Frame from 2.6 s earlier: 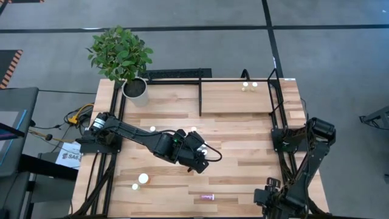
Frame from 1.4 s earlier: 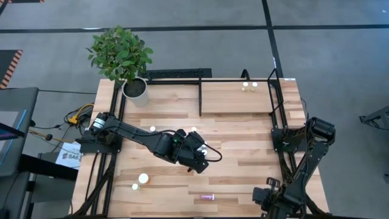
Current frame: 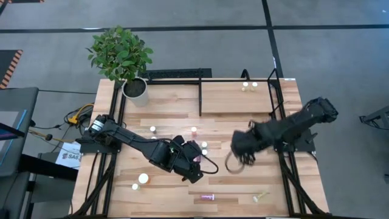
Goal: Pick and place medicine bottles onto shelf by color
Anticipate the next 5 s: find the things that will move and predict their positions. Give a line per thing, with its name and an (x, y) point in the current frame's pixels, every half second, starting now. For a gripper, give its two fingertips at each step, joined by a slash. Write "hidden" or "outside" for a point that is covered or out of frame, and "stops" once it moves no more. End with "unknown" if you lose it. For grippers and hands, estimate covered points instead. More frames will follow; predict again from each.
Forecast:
robot's left gripper: (194, 153)/(199, 162) (194, 150)/(199, 158) (196, 125)/(203, 131) (194, 106)/(201, 111) (197, 100)/(203, 105) (195, 93)/(201, 99) stops
robot's right gripper: (246, 144)/(247, 139) (251, 105)/(253, 100) (257, 98)/(260, 94) (260, 98)/(262, 94) (256, 98)/(258, 94) (258, 97)/(259, 93) (256, 95)/(258, 92) (256, 95)/(258, 91) stops

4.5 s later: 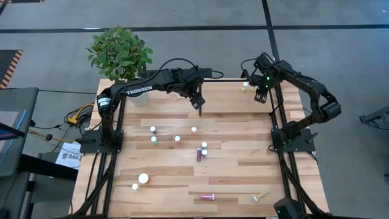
robot's left gripper: (194, 91)/(199, 97) (194, 91)/(199, 97) (193, 91)/(198, 98) (193, 92)/(198, 98) (194, 91)/(197, 98) (191, 99)/(196, 105) (194, 116)/(200, 122) (195, 127)/(201, 134) stops
robot's right gripper: (259, 96)/(260, 92) (259, 97)/(261, 93) (258, 94)/(261, 88) (260, 97)/(263, 92) (255, 117)/(259, 112) (262, 153)/(262, 146) (271, 179)/(267, 169) (273, 194)/(268, 186) (266, 204)/(260, 196) (258, 203)/(253, 196) (256, 200)/(253, 196)

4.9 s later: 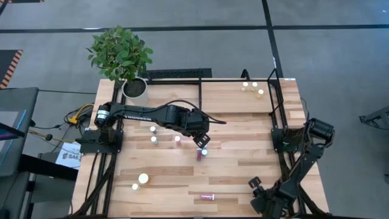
yellow bottle with white cap: hidden hidden (249, 132) (242, 107) (236, 88) (235, 87) (237, 84) (237, 84) (237, 86) (237, 88) (235, 96)
robot's left gripper: (195, 128)/(202, 134) (203, 123)/(208, 130) (216, 115)/(219, 124) (228, 100)/(231, 109) (235, 86)/(239, 96) (237, 86)/(240, 97) (236, 82)/(240, 89) (238, 84)/(241, 92) (239, 87)/(241, 91) (239, 86)/(240, 91) (235, 92)/(237, 96)
robot's right gripper: (256, 201)/(253, 196) (265, 175)/(263, 170) (242, 130)/(244, 125) (233, 96)/(236, 92) (232, 85)/(235, 82) (231, 85)/(234, 81) (233, 81)/(237, 77) (232, 83)/(235, 78) (232, 84)/(235, 79) (235, 89)/(238, 83) (241, 97)/(245, 89)

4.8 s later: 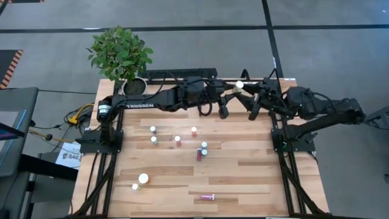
yellow bottle with white cap: (237, 89) (232, 106) (229, 120) (229, 125) (231, 123) (233, 123) (234, 121) (238, 119) (245, 116) hidden hidden
robot's left gripper: (239, 87)/(240, 91) (233, 109)/(233, 113) (229, 126)/(229, 129) (233, 124)/(233, 127) (235, 124)/(235, 128) (236, 124)/(236, 127) (236, 122)/(237, 125) (236, 119)/(237, 124) (234, 112)/(237, 122) (209, 84)/(215, 93) (210, 84)/(214, 95)
robot's right gripper: (234, 94)/(238, 85) (247, 105)/(252, 98) (234, 121)/(239, 113) (233, 126)/(238, 118) (236, 126)/(242, 118) (237, 125)/(242, 117) (238, 123)/(241, 119) (239, 123)/(241, 119) (249, 119)/(252, 115) (252, 111)/(255, 107) (252, 97)/(256, 94)

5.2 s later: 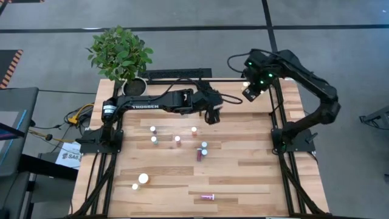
robot's left gripper: (219, 96)/(222, 107) (217, 98)/(219, 109) (217, 84)/(221, 93) (215, 75)/(221, 82) (215, 72)/(221, 79) (215, 73)/(221, 79) (215, 74)/(220, 81) stops
robot's right gripper: (250, 95)/(253, 92) (247, 94)/(251, 92) (252, 90)/(255, 87) (266, 101)/(269, 98) (264, 103)/(265, 99) (260, 103)/(262, 99) (258, 104)/(259, 100) (254, 102)/(255, 98) (252, 101)/(253, 96) (257, 102)/(258, 98) (257, 104)/(258, 97)

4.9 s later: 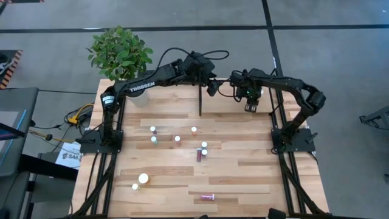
robot's left gripper: (216, 76)/(222, 83) (216, 76)/(222, 83) (212, 86)/(217, 93) (218, 106)/(221, 115) (219, 115)/(223, 126) (218, 121)/(223, 133) (217, 127)/(221, 138) (213, 133)/(218, 144) (206, 143)/(211, 154) (202, 158)/(207, 169) (205, 157)/(212, 166)
robot's right gripper: (257, 103)/(258, 97) (256, 100)/(259, 92) (256, 86)/(261, 79) (256, 91)/(263, 84) (258, 96)/(265, 89) (261, 96)/(267, 90) (259, 100)/(266, 95) (257, 109)/(263, 103) (257, 112)/(263, 106) (255, 119)/(260, 112) (256, 124)/(259, 117)

